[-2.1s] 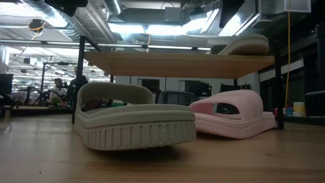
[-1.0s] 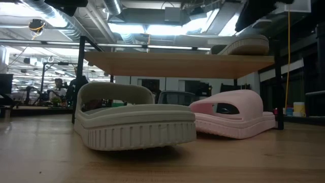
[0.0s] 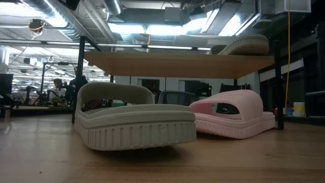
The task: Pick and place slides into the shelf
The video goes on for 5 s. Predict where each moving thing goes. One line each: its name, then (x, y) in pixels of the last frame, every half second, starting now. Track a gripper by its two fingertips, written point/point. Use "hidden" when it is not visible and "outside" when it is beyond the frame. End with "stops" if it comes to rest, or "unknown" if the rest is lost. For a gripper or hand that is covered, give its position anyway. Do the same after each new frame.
robot's left gripper: outside outside outside outside (107, 7)/(103, 2) (110, 20)/(106, 13) (104, 6)/outside outside outside (124, 14)/(123, 9) (117, 53)/(116, 52)
robot's right gripper: outside outside outside outside outside/(224, 4) outside/(224, 5) outside/(224, 7) outside/(224, 7) (238, 1)/(226, 12) (240, 10)/(228, 19) (244, 22)/(232, 30)

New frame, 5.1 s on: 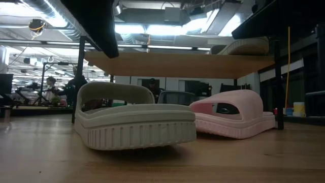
robot's left gripper: (116, 58)/(114, 58) (112, 61)/(112, 62) (114, 66)/(114, 68) (110, 71)/(110, 73) (111, 72)/(112, 74) (112, 72)/(113, 74) (112, 72)/(113, 74) (113, 71)/(115, 74) (117, 71)/(119, 73) stops

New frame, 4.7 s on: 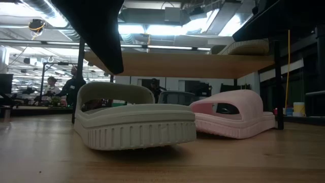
beige slide sandal: (131, 118) (131, 118) (131, 118) (131, 118) (131, 117) (130, 116) (128, 115) (122, 114) (97, 119) (87, 119) (87, 119)
robot's left gripper: (117, 71)/(120, 74) (117, 71)/(120, 74) (113, 72)/(115, 75) (110, 81)/(112, 86) (111, 86)/(113, 90) (110, 86)/(112, 90) (110, 88)/(110, 89) (110, 88)/(110, 88) (94, 86)/(94, 86) (98, 85)/(98, 88) (98, 84)/(97, 88)
robot's right gripper: (245, 25)/(233, 32) (245, 26)/(233, 32) (246, 27)/(233, 34) (246, 30)/(234, 36) (247, 31)/(235, 37) (247, 33)/(235, 38) stops

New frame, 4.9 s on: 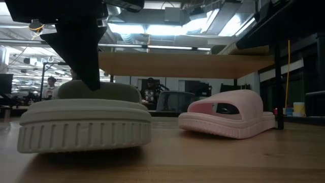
beige slide sandal: (87, 119) (87, 119) (88, 120) (90, 121) (89, 120) (89, 120) (89, 120) (90, 120) (87, 119) (75, 115) (72, 108)
robot's left gripper: (98, 84)/(97, 88) (98, 84)/(98, 88) (98, 87)/(97, 91) (99, 88)/(99, 91) (96, 87)/(95, 91) (93, 88)/(91, 92) (92, 87)/(88, 94) (93, 85)/(89, 93) (98, 86)/(95, 93) (99, 90)/(96, 98) (96, 93)/(95, 97)
robot's right gripper: (248, 35)/(236, 40) (248, 35)/(236, 40) (248, 35)/(236, 40) (248, 35)/(236, 40) (248, 35)/(236, 41) (248, 35)/(236, 41) (252, 50)/(241, 54) (248, 37)/(236, 43) (246, 30)/(233, 36) stops

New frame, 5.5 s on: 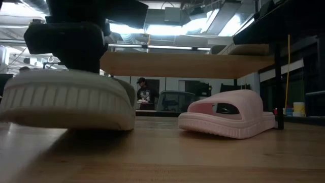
beige slide sandal: (70, 101) (62, 83) (109, 29) (153, 8) (178, 1) (175, 4) (170, 12) (173, 18) (186, 15) (189, 15) (186, 16)
robot's left gripper: (98, 93)/(98, 93) (94, 86)/(94, 87) (122, 31)/(122, 31) outside outside outside (165, 12)/(165, 12) (166, 22)/(166, 22) (175, 15)/(175, 15) (179, 15)/(179, 15) (177, 18)/(177, 18)
robot's right gripper: (245, 26)/(233, 33) outside outside outside outside outside outside outside outside outside outside

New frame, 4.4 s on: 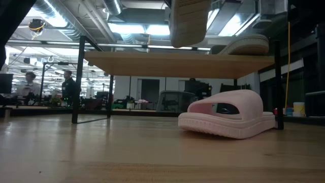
beige slide sandal: (190, 14) (186, 16) (180, 15) (177, 14) (171, 11) (167, 0) (172, 0) (154, 7) (155, 11) stops
robot's left gripper: (178, 14)/(178, 14) (178, 19)/(178, 19) (169, 15)/(169, 15) (169, 14)/(169, 14) (164, 13)/(164, 13) outside outside (150, 5)/(150, 5) (150, 11)/(150, 11) stops

